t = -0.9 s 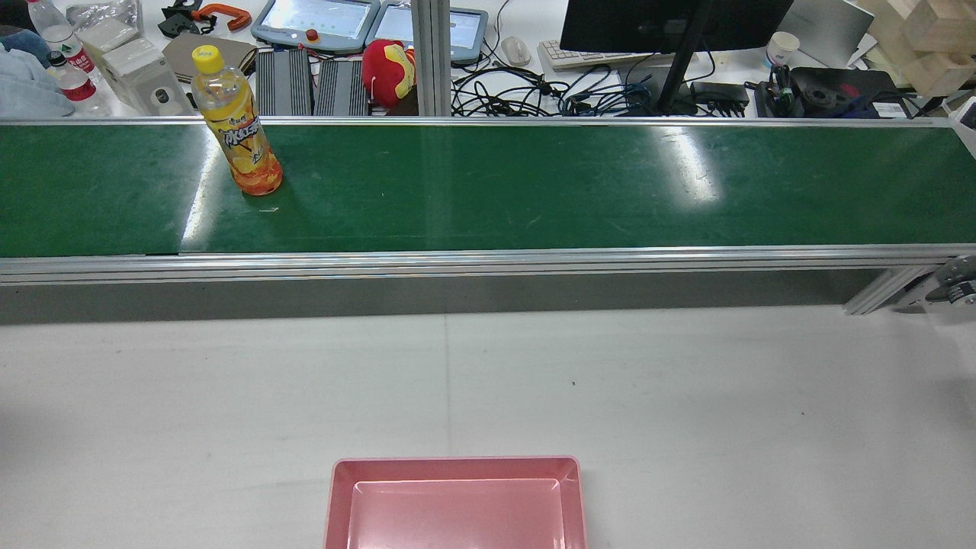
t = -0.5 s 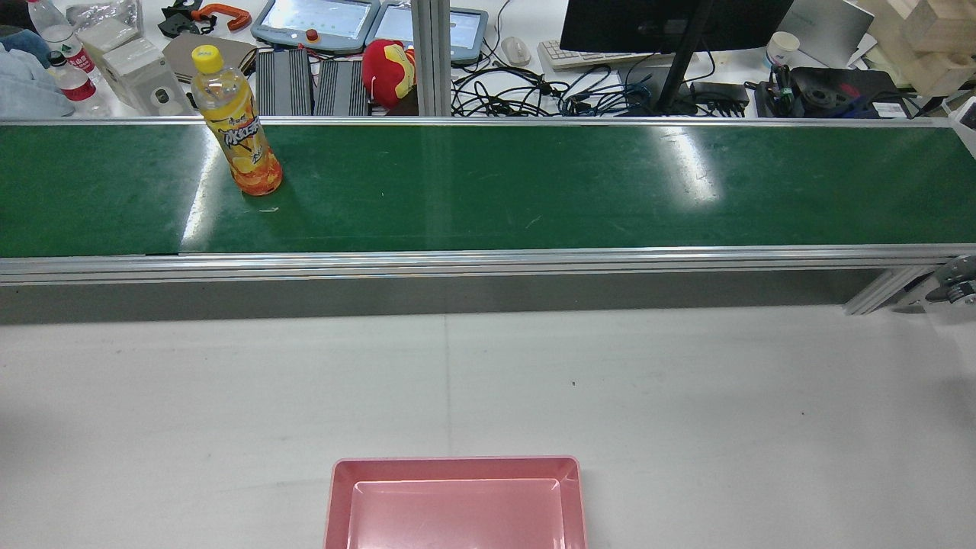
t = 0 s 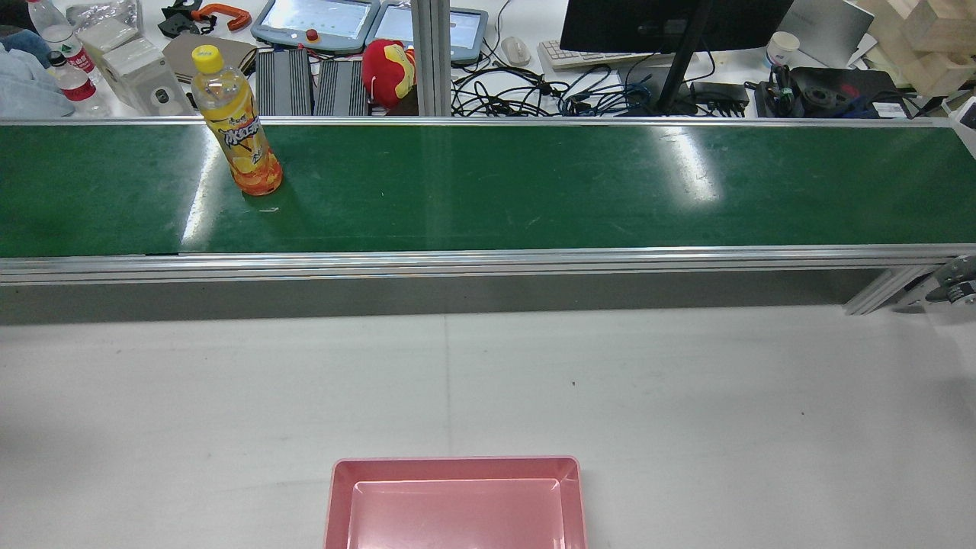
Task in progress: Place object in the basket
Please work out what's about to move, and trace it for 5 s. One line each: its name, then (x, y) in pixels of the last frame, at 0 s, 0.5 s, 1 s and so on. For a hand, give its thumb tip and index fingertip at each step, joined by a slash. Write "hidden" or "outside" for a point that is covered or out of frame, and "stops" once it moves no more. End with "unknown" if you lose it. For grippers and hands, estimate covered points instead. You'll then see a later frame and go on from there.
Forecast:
orange drink bottle with yellow cap: (238, 125) (238, 125) (238, 125) (238, 125) (240, 125) (240, 126) (247, 139) (288, 175) (349, 269) (403, 425) (412, 523)
five-fingered robot hand: outside (50, 172)/(61, 37) (136, 177)/(154, 43) (192, 180)/(204, 64) (234, 163)/(242, 61) (262, 147)/(272, 69) (262, 150)/(289, 107) (304, 193)/(327, 152) (362, 299)/(390, 252) (406, 466)/(450, 413) (403, 547)/(469, 512)

